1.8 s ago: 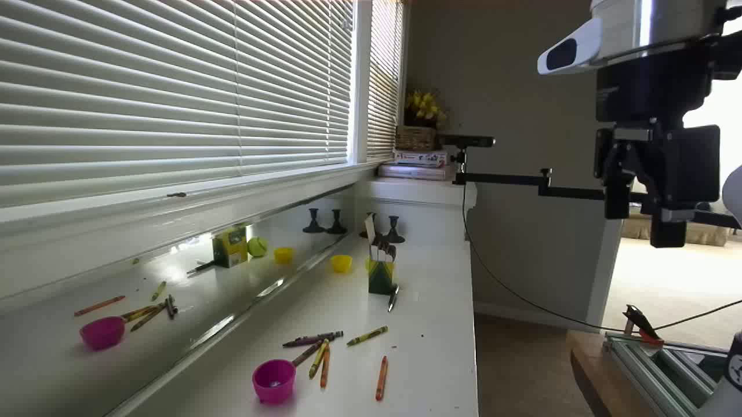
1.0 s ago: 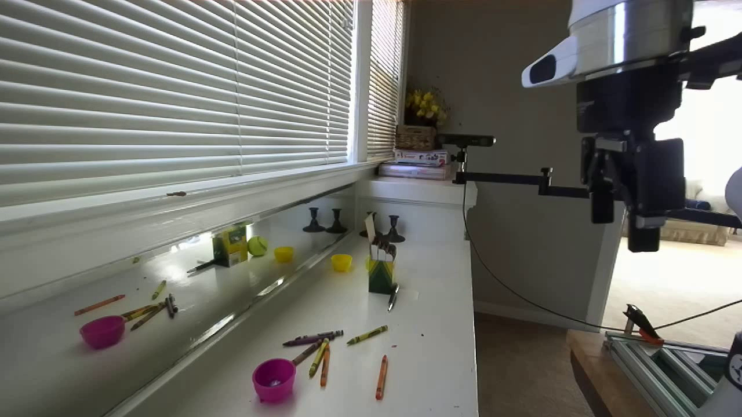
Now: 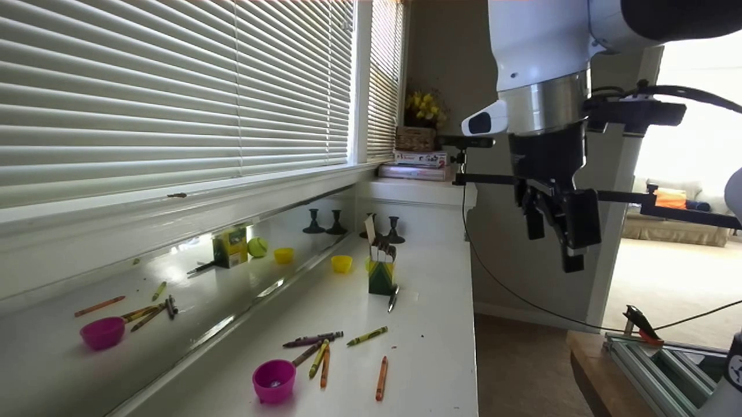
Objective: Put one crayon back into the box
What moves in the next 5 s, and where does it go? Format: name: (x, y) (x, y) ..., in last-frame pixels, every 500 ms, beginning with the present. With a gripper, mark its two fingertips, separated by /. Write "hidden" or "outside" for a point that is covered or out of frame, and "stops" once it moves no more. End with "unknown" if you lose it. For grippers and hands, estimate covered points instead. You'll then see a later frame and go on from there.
gripper: (535, 238)/(568, 267) (447, 236)/(476, 268) (398, 247)/(426, 273) (380, 250)/(408, 274) (377, 255)/(404, 279) (354, 274)/(381, 300) (349, 299)/(378, 325) (354, 312)/(383, 337) (350, 314)/(378, 339) (341, 314)/(367, 340) (343, 321)/(366, 344)

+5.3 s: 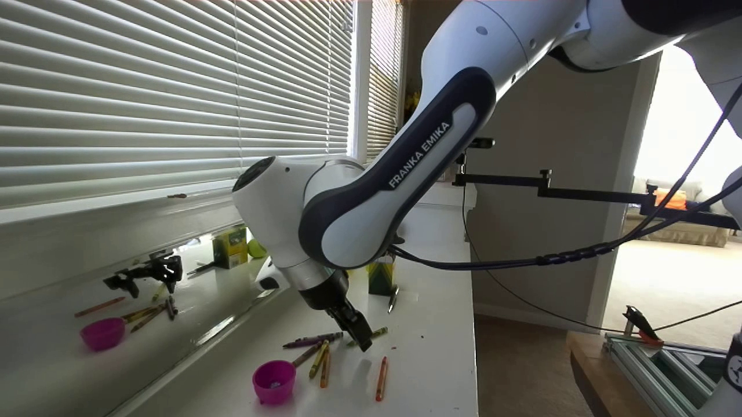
green crayon: (368, 337) (368, 337) (368, 337) (367, 337) (371, 323) (387, 288) (404, 253) (419, 235) (420, 224) (417, 209) (413, 206)
gripper: (346, 325)/(365, 344) (352, 332)/(363, 343) (351, 331)/(364, 344) (356, 337)/(358, 339) (347, 325)/(349, 327) (352, 269)/(355, 271) (386, 238)/(388, 240) (412, 229)/(414, 232) (410, 213)/(410, 215) (410, 201)/(408, 204) (409, 193)/(407, 195)

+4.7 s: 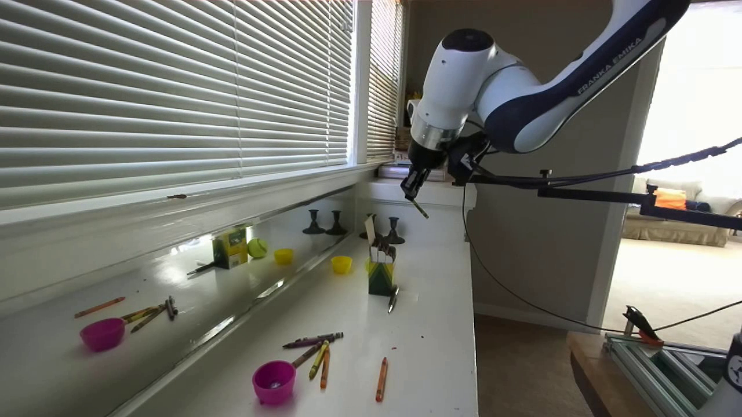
green crayon: (416, 205) (412, 206) (409, 207) (408, 207) (407, 207) (404, 209) (397, 213) (392, 216) (389, 221) (386, 227) (385, 229)
gripper: (410, 195)/(408, 198) (407, 194)/(404, 197) (403, 197)/(400, 199) (402, 197)/(400, 199) (403, 196)/(401, 199) (400, 197)/(397, 198) (394, 200)/(391, 201) (393, 207)/(390, 208) (390, 210)/(387, 211) (385, 212)/(382, 212) (382, 213)/(379, 214)

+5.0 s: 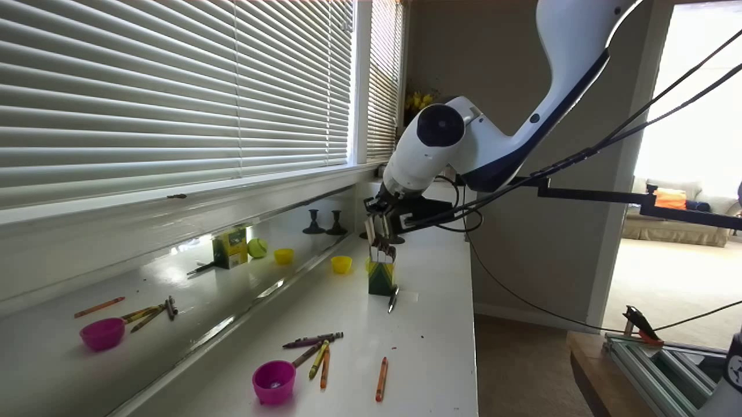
green crayon: (385, 229) (383, 232) (385, 231) (387, 231) (386, 235) (384, 241) (381, 247) (381, 257) (380, 262) hidden hidden
gripper: (382, 213)/(379, 214) (379, 217)/(376, 218) (383, 218)/(379, 218) (384, 216)/(381, 217) (383, 219)/(380, 219) (378, 219)/(375, 219) (379, 228)/(376, 229) (381, 241)/(378, 242) (383, 244)/(376, 245) (394, 227)/(370, 233) (415, 229)/(388, 244)

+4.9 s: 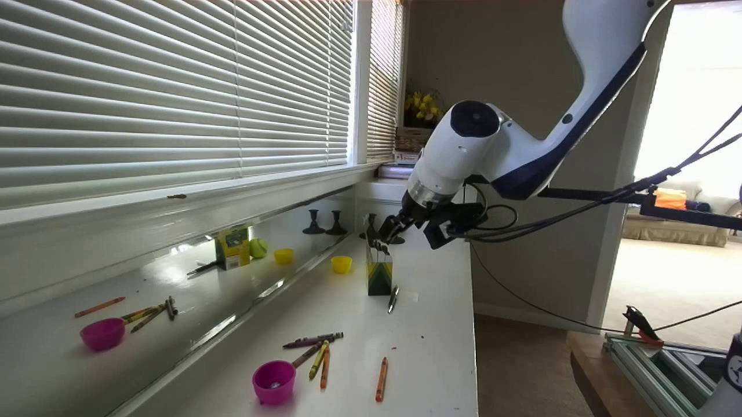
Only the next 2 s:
gripper: (414, 226)/(386, 240) (415, 239)/(393, 261) (432, 245)/(415, 270) (438, 174)/(425, 189) (440, 168)/(428, 182)

